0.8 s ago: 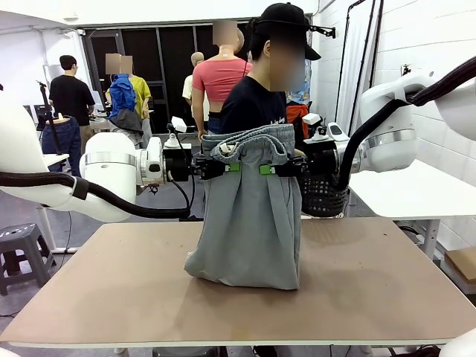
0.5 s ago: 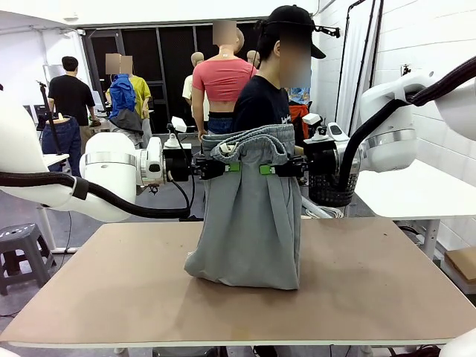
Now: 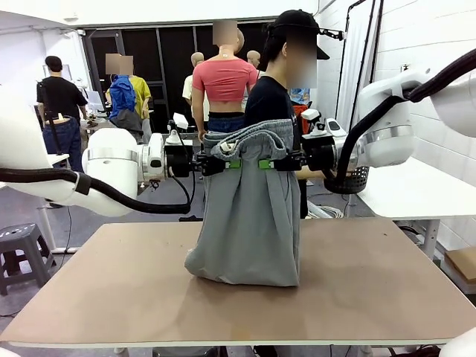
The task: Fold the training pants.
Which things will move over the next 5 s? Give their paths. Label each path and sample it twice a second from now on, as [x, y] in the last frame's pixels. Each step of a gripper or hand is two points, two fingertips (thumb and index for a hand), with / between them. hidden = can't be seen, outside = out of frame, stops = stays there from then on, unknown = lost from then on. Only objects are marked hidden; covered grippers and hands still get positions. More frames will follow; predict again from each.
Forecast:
gray training pants: [248, 210] [245, 187] [245, 186] [245, 187] [240, 176] [237, 168] [238, 175] [238, 187] [237, 199] [237, 207] [238, 215]
black perforated basket: [345, 169] [365, 164] [374, 166] [381, 168] stops
hand on the left: [336, 158]/[351, 163] [354, 144]/[375, 148] [368, 147]/[385, 150] [378, 149]/[394, 152] [347, 190]/[357, 198] [323, 210]/[331, 218] [324, 212]/[331, 220] outside outside outside outside
hand on the right: outside [342, 142]/[350, 147] [351, 144]/[359, 148] [359, 145]/[366, 149] [350, 147]/[358, 151] [325, 182]/[326, 189] outside outside outside outside outside
robot's left gripper: [240, 163]/[240, 162] [236, 134]/[235, 133] [235, 128]/[235, 127] [236, 132]/[235, 131] [233, 127]/[233, 127] [229, 110]/[228, 110] [232, 124]/[231, 123] [228, 140]/[228, 140] [227, 168]/[227, 168] [228, 172]/[228, 172] [228, 181]/[227, 181]
robot's right gripper: [258, 164]/[258, 165] [253, 138]/[253, 139] [251, 133]/[252, 133] [252, 135]/[252, 135] [246, 132]/[246, 132] [244, 118]/[244, 118] [243, 133]/[243, 133] [244, 146]/[245, 146] [245, 174]/[245, 174] [245, 175]/[245, 175] [245, 183]/[245, 182]

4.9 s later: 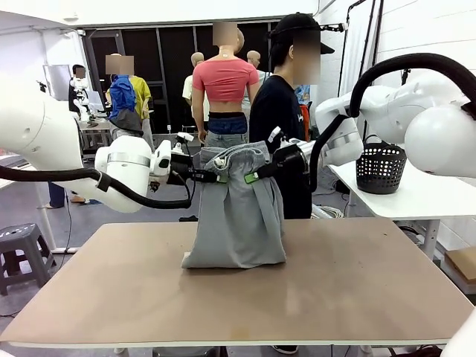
gray training pants: [238, 211] [238, 229] [237, 239] [237, 242] [237, 243] [237, 246] [237, 248] [237, 249] stops
robot's left gripper: [228, 176]/[228, 176] [228, 201]/[227, 202] [226, 219]/[226, 219] [227, 222]/[227, 222] [226, 219]/[225, 219] [226, 225]/[226, 226] [229, 229]/[228, 229] [228, 233]/[228, 234] [228, 235]/[227, 236] [222, 235]/[217, 239] [215, 223]/[204, 231]
robot's right gripper: [245, 179]/[245, 178] [248, 203]/[249, 202] [248, 221]/[248, 219] [246, 222]/[246, 221] [244, 223]/[244, 222] [244, 227]/[244, 225] [247, 230]/[247, 228] [246, 232]/[246, 230] [247, 233]/[246, 231] [257, 234]/[253, 224] [268, 232]/[259, 218]

